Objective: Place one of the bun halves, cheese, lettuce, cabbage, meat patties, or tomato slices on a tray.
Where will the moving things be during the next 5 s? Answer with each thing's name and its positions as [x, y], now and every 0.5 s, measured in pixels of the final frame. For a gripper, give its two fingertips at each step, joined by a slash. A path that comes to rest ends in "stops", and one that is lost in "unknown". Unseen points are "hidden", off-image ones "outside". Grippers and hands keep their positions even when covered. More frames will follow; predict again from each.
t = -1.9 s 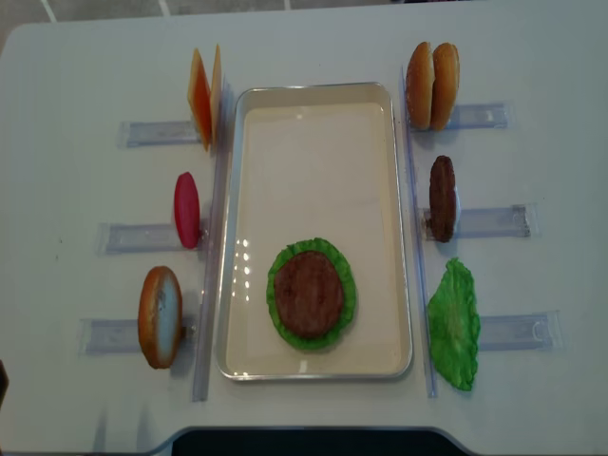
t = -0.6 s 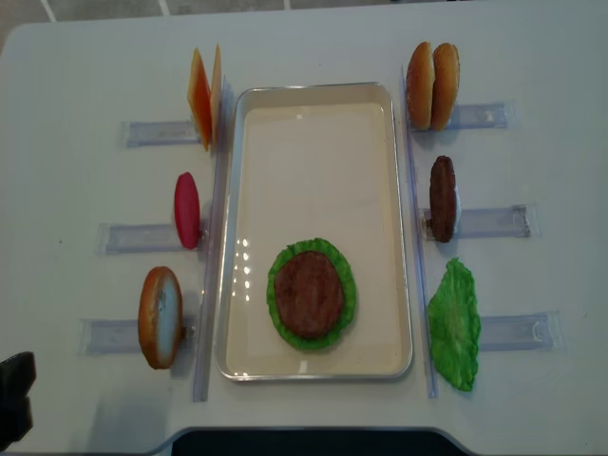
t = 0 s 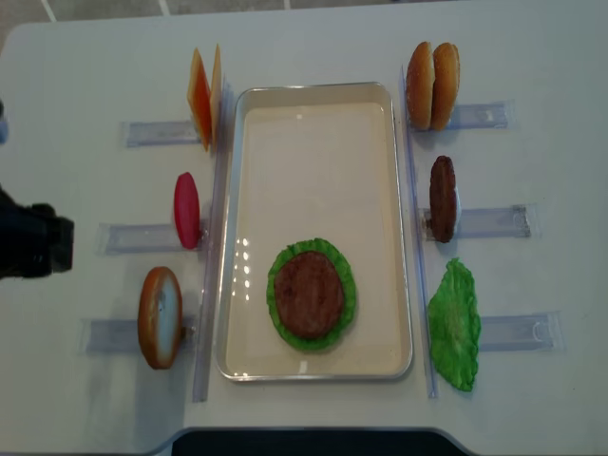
black robot gripper: [49, 247]/[70, 253] [65, 189]/[104, 184] [76, 127]/[115, 120] [79, 109]/[118, 103] [79, 107]/[118, 101] [99, 104]/[137, 93] [147, 89]/[185, 78] [183, 82]/[219, 71] [200, 85]/[236, 75] [201, 99]/[236, 92] [199, 100]/[227, 96]

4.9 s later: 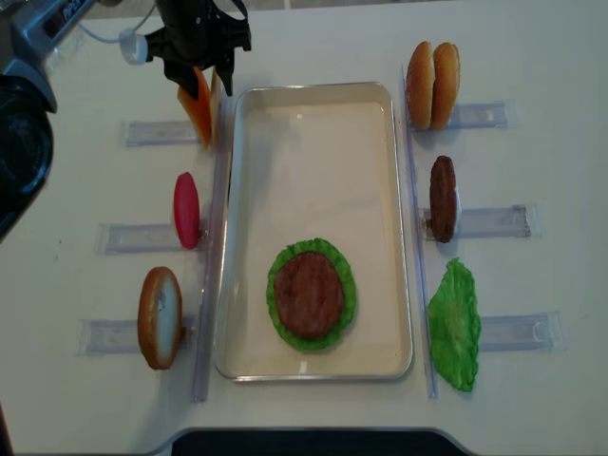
orange cheese slice: [216, 95] [212, 96] [218, 75] [258, 65] [286, 99] [305, 168] [324, 237] [315, 274] [312, 280] [309, 285] [303, 288]
black robot gripper: [197, 101]/[231, 96] [207, 97]/[215, 98] [217, 77]/[224, 78] [252, 66]/[259, 66] [276, 100]/[284, 99] [293, 171]/[300, 168] [310, 241]/[316, 237] [301, 281]/[307, 278] [300, 285]/[305, 282] [296, 287]/[302, 285] [286, 286]/[295, 288]

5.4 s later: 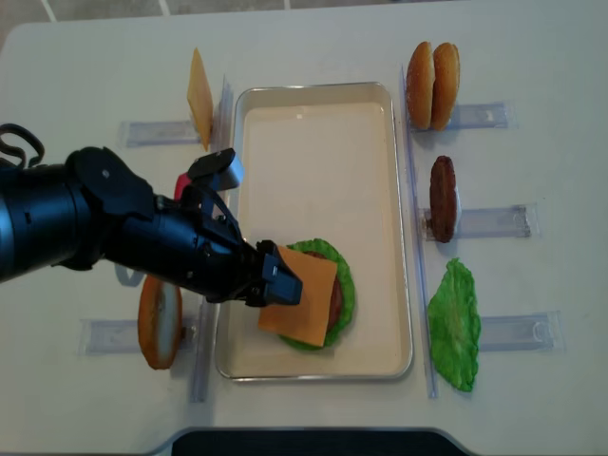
black robot gripper: [276, 266]/[300, 294] [234, 240]/[267, 262] [191, 214]/[233, 230] [157, 193]/[206, 205] [156, 196]/[204, 207] [155, 198]/[203, 209] [154, 203]/[199, 214] [156, 204]/[196, 213] [155, 205]/[195, 214] [154, 209]/[192, 218] [136, 211]/[174, 220]

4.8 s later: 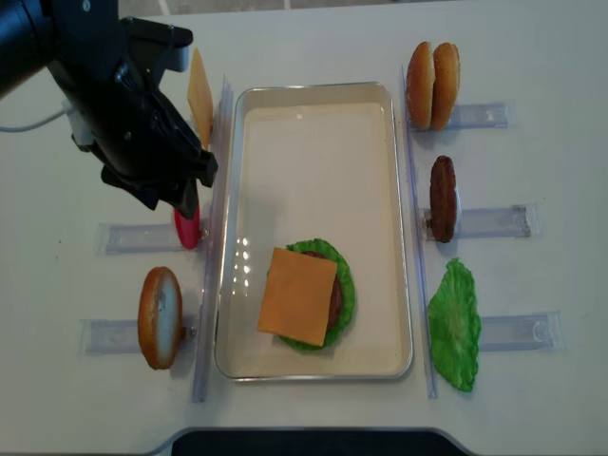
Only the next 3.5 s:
black robot gripper: [154, 210]/[191, 219] [108, 213]/[148, 221] [72, 328]/[103, 314] [54, 338]/[87, 339] [36, 349]/[72, 364] [16, 356]/[56, 380] [2, 349]/[24, 363] outside

